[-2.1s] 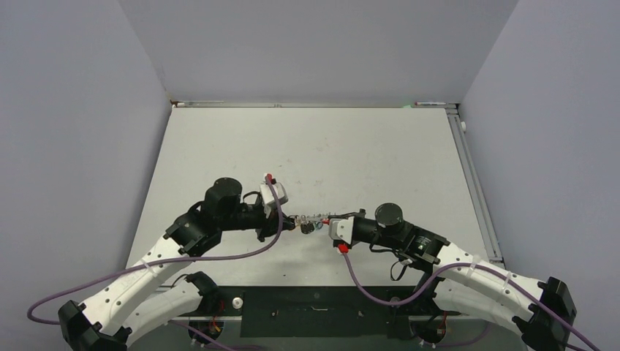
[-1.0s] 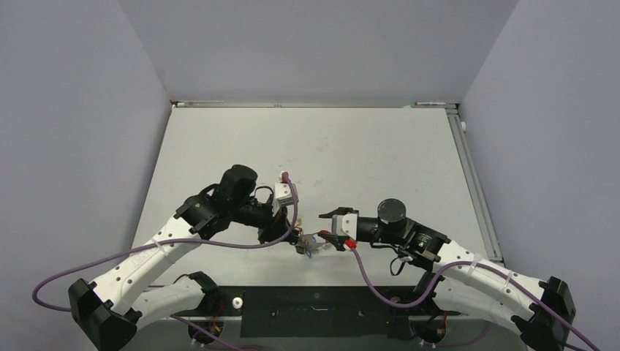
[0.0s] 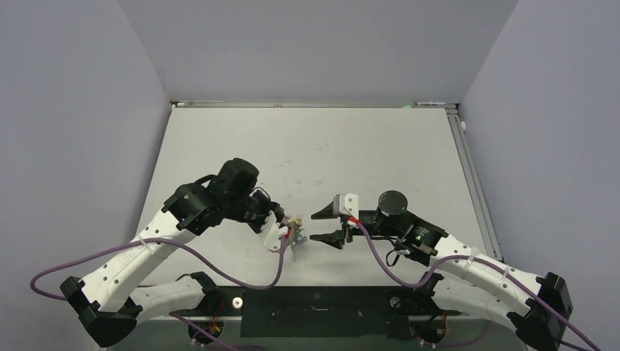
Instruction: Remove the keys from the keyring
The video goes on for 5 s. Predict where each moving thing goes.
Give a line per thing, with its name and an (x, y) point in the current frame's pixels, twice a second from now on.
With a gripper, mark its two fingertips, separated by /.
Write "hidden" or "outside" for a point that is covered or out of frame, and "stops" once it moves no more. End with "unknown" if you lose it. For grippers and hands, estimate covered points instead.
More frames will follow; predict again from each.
robot's left gripper: (283, 211)/(282, 213) (289, 206)/(288, 209) (291, 209)/(290, 211) (292, 212)/(291, 215) (292, 213)/(291, 216) (293, 214)/(292, 216) (293, 214)/(292, 216) (294, 214)/(293, 216) (295, 214)/(294, 216) (295, 212)/(294, 214) (290, 207)/(289, 209)
robot's right gripper: (310, 236)/(310, 218) (303, 226)/(304, 214) (304, 220)/(307, 209) (302, 229)/(303, 216) (300, 233)/(301, 220) (300, 231)/(301, 218) (299, 232)/(299, 221) (299, 226)/(300, 218) (297, 227)/(298, 217) (297, 224)/(298, 221) (303, 210)/(304, 208)

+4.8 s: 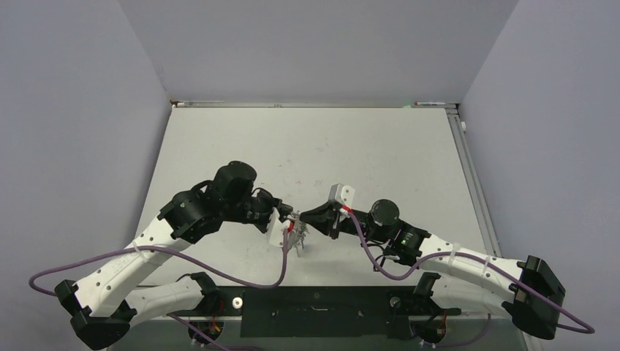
metal keyring with red handle and tagged keys: (297, 234) (305, 224) (308, 219) (304, 219) (300, 222) (301, 226) stops
robot's left gripper: (292, 209)/(291, 211) (288, 203)/(288, 205) stops
robot's right gripper: (300, 217)/(301, 213) (305, 205)/(307, 203) (309, 196)/(311, 194) (312, 195)/(314, 192) (308, 219)/(313, 206) (301, 224)/(305, 208) (297, 214)/(303, 202) (295, 214)/(300, 204) (296, 214)/(299, 206) (297, 212)/(298, 209) (300, 206)/(301, 203)

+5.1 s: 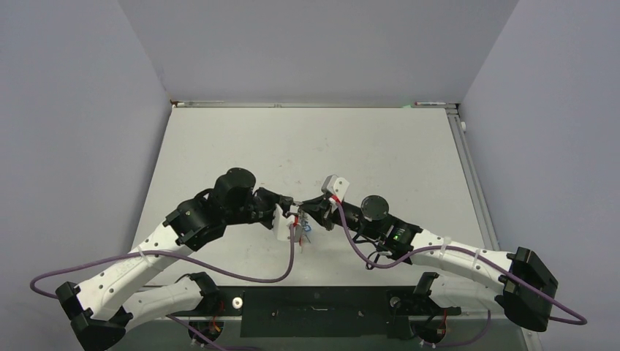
robot's left gripper: (293, 199)/(292, 201) (291, 197)/(290, 199) (290, 198)/(290, 201) (283, 200)/(285, 213) (293, 201)/(294, 212) (299, 203)/(298, 211) (299, 208)/(299, 211) (294, 200)/(294, 202) (296, 207)/(296, 209) stops

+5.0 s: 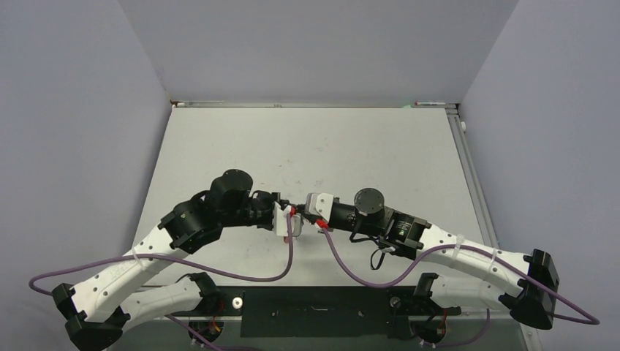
metal keyring with red handle and tagged keys: (294, 223) (304, 230) (298, 226) (299, 227) (300, 228) (301, 229) (302, 228) (304, 229) (305, 234) (300, 236) (299, 238)
robot's left gripper: (296, 206)/(296, 208) (285, 192)/(287, 206) (294, 200)/(295, 206) (295, 203)/(295, 206) (288, 197)/(289, 210) (294, 202)/(294, 208) (297, 210)/(297, 212) (297, 206)/(297, 209) (302, 205)/(302, 211) (286, 198)/(286, 213) (298, 211)/(297, 217)

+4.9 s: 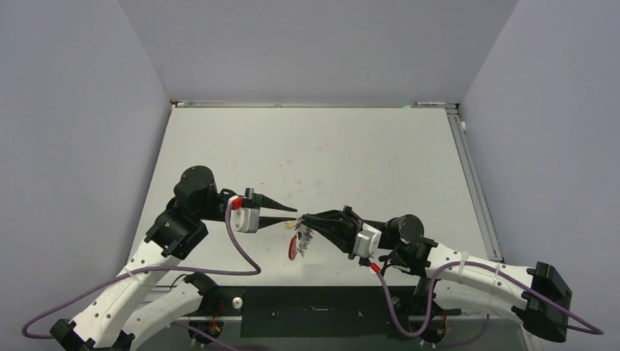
metal keyring with red handle and tagged keys: (299, 238) (300, 238) (302, 238) (309, 237) (314, 236) (314, 236) (314, 235) (314, 235) (314, 234) (311, 228) (305, 217)
robot's left gripper: (298, 210)/(297, 217) (301, 213)/(300, 220) (302, 214)/(302, 217) (298, 205)/(298, 207) (288, 204)/(293, 218) (304, 199)/(311, 205) (307, 213)/(315, 216) (312, 219)/(316, 220) (320, 209)/(322, 209) (320, 214)/(322, 214) (312, 201)/(313, 202)
robot's right gripper: (301, 221)/(302, 217) (301, 221)/(302, 217) (300, 223)/(302, 216) (305, 216)/(307, 208) (337, 207)/(348, 189) (351, 215)/(363, 207) (340, 230)/(348, 226) (327, 236)/(331, 236) (328, 231)/(331, 230) (328, 229)/(332, 229) (351, 202)/(361, 195)

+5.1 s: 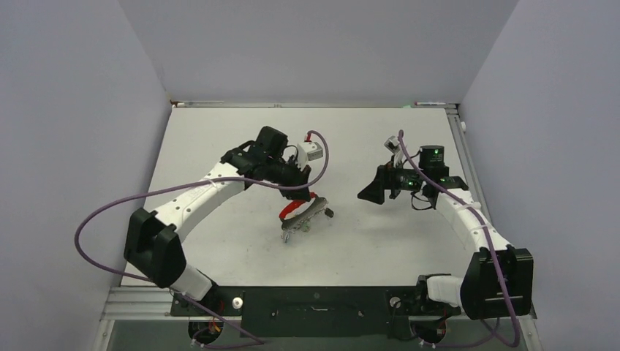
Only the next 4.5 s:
metal keyring with red handle and tagged keys: (303, 214) (304, 198) (307, 195) (311, 197) (312, 198) (311, 201) (311, 211) (310, 212) (309, 208) (307, 204)
robot's left gripper: (310, 198)/(311, 199) (300, 185)/(301, 188) (305, 185)/(306, 188) (308, 188)/(308, 191) (304, 193)/(305, 196) (303, 194)/(303, 197) (304, 202)/(304, 205) (305, 202)/(305, 205) (306, 198)/(306, 200) (304, 193)/(304, 196)
robot's right gripper: (358, 196)/(368, 186) (356, 197)/(365, 175) (334, 209)/(340, 182) (325, 204)/(329, 188) (331, 198)/(332, 192) (330, 206)/(335, 187) (322, 219)/(324, 197) (322, 214)/(323, 200) (324, 208)/(326, 197) (328, 218)/(333, 192)

